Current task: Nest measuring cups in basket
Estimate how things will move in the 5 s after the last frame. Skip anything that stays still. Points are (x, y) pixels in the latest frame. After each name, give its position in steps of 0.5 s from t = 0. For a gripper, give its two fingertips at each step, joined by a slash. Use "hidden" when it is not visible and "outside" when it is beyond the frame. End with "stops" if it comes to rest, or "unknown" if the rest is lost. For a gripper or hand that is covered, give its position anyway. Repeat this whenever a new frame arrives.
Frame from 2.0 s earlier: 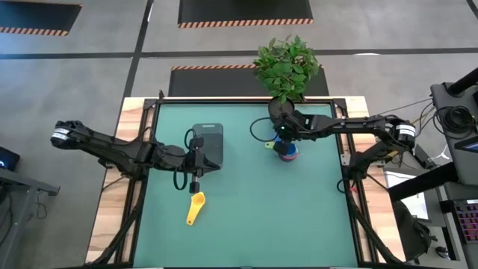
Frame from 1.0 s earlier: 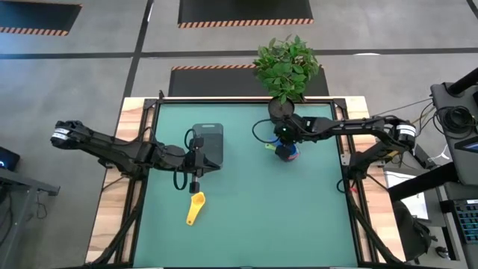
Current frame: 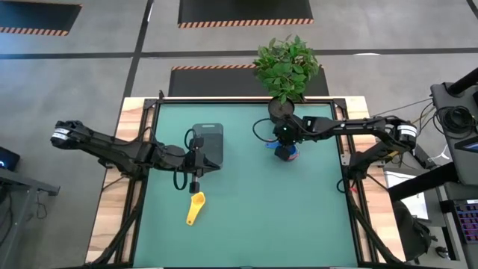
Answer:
yellow measuring cup: (196, 207) (196, 207) (196, 207) (196, 207) (196, 207) (196, 207) (196, 207) (197, 206) (196, 205) (206, 199) (231, 182)
robot's left gripper: (220, 168)/(220, 168) (220, 168)/(220, 168) (204, 196)/(204, 196) (200, 210)/(200, 210) (194, 207)/(197, 211) (195, 203)/(200, 209) (202, 205)/(206, 210) (204, 206)/(205, 207) (202, 206)/(202, 206) (217, 200)/(217, 200) (240, 182)/(240, 182)
robot's right gripper: (276, 139)/(276, 139) (271, 140)/(271, 140) (263, 151)/(263, 151) (261, 150)/(261, 150) (261, 150)/(261, 150) (261, 150)/(261, 150) (261, 150)/(261, 150) (261, 150)/(261, 150) (261, 150)/(261, 150) (266, 152)/(266, 152) (277, 161)/(277, 161)

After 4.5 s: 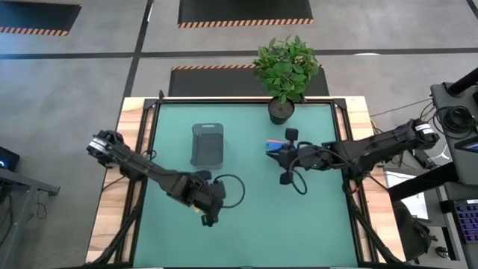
yellow measuring cup: (206, 199) (231, 182) (256, 166) (278, 152) (283, 151) stops
robot's left gripper: (217, 200)/(217, 200) (240, 182)/(240, 182) (262, 161)/(262, 161) (279, 159)/(279, 159) (286, 156)/(286, 156) (287, 153)/(286, 154) (287, 151)/(286, 152) (287, 149)/(284, 155) (274, 153)/(274, 155) (273, 164)/(273, 164) (270, 155)/(270, 155)
robot's right gripper: (266, 152)/(266, 152) (277, 161)/(277, 161) (283, 163)/(283, 163) (290, 169)/(290, 169) stops

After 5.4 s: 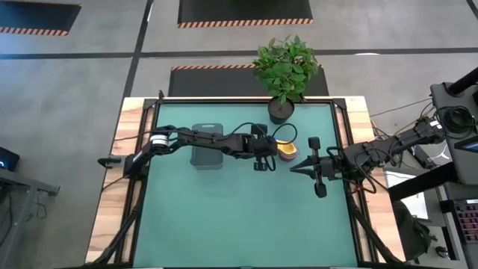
robot's left gripper: (269, 146)/(269, 146) (270, 149)/(270, 149) (248, 157)/(248, 157) (219, 159)/(219, 159) (206, 153)/(206, 153) stops
robot's right gripper: (290, 170)/(290, 170) (290, 171)/(290, 171) (289, 162)/(289, 162) (284, 158)/(284, 158) (295, 163)/(295, 163) (290, 162)/(291, 158) (287, 167)/(289, 152) (286, 166)/(287, 151) (286, 163)/(287, 150) (286, 158)/(286, 154) (286, 157)/(287, 154)

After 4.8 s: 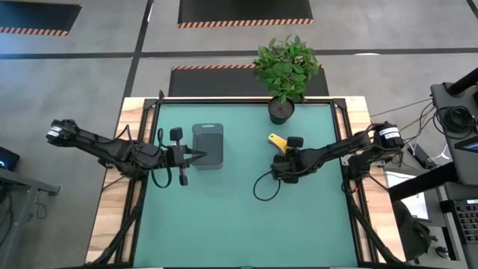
yellow measuring cup: (282, 144) (266, 138) (250, 131) (235, 127) (221, 128) (218, 127) (218, 127) (218, 127) (217, 124) (213, 114) (209, 125)
blue measuring cup: (283, 146) (266, 140) (249, 133) (233, 128) (219, 130) (217, 129) (217, 129) (217, 129) (216, 126) (213, 116) (210, 126)
green measuring cup: (283, 148) (266, 141) (248, 135) (232, 130) (218, 131) (215, 131) (215, 131) (215, 131) (215, 128) (212, 117) (210, 128)
pink measuring cup: (284, 149) (266, 143) (248, 136) (230, 131) (216, 133) (214, 133) (214, 132) (214, 132) (213, 129) (212, 119) (211, 129)
purple measuring cup: (284, 151) (264, 145) (245, 139) (227, 134) (213, 136) (211, 136) (211, 136) (211, 136) (211, 133) (211, 122) (211, 132)
robot's left gripper: (206, 153)/(206, 153) (206, 153)/(206, 153) (207, 156)/(207, 156) (210, 173)/(210, 173) (210, 173)/(210, 173) (210, 173)/(210, 173) (210, 173)/(210, 173) (210, 173)/(210, 173) (209, 172)/(209, 172) (196, 172)/(196, 172) (190, 170)/(190, 170)
robot's right gripper: (286, 157)/(286, 154) (286, 157)/(286, 154) (256, 149)/(257, 145) (236, 144)/(236, 140) (221, 144)/(222, 140) (220, 143)/(221, 140) (221, 143)/(221, 139) (221, 143)/(221, 139) (220, 142)/(220, 139) (220, 128)/(220, 124) (223, 131)/(221, 128)

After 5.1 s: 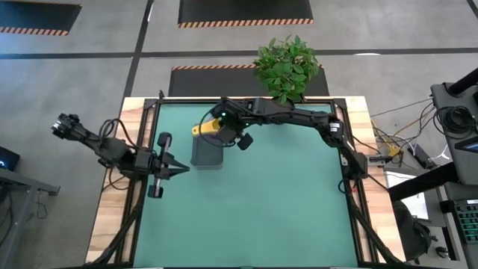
yellow measuring cup: (208, 127) (203, 144) (202, 146) (202, 145) (202, 145) (204, 148) stops
blue measuring cup: (210, 129) (204, 145) (203, 147) (203, 146) (204, 145) (206, 148) stops
green measuring cup: (210, 130) (205, 145) (204, 147) (204, 146) (204, 146) (206, 148) stops
pink measuring cup: (211, 132) (207, 146) stops
purple measuring cup: (211, 134) (207, 146) stops
robot's right gripper: (223, 133)/(221, 131) (216, 141)/(213, 140) (214, 142)/(211, 141) (213, 141)/(211, 141) (216, 140)/(213, 140) (217, 143)/(214, 143) (219, 144)/(215, 143) (218, 144)/(214, 143) stops

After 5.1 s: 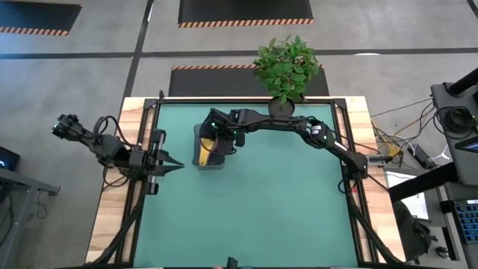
robot's left gripper: (183, 166)/(183, 166) (183, 166)/(183, 166) (185, 165)/(185, 165) (187, 176)/(187, 176) (180, 172)/(180, 172) (172, 156)/(172, 156) (178, 166)/(178, 166) (183, 169)/(183, 169) stops
robot's right gripper: (218, 141)/(211, 140) (218, 136)/(212, 134) (225, 148)/(223, 145) (249, 182)/(249, 182) (275, 169)/(275, 169) (294, 156)/(294, 156) (304, 158)/(304, 158) (301, 163)/(301, 163) stops

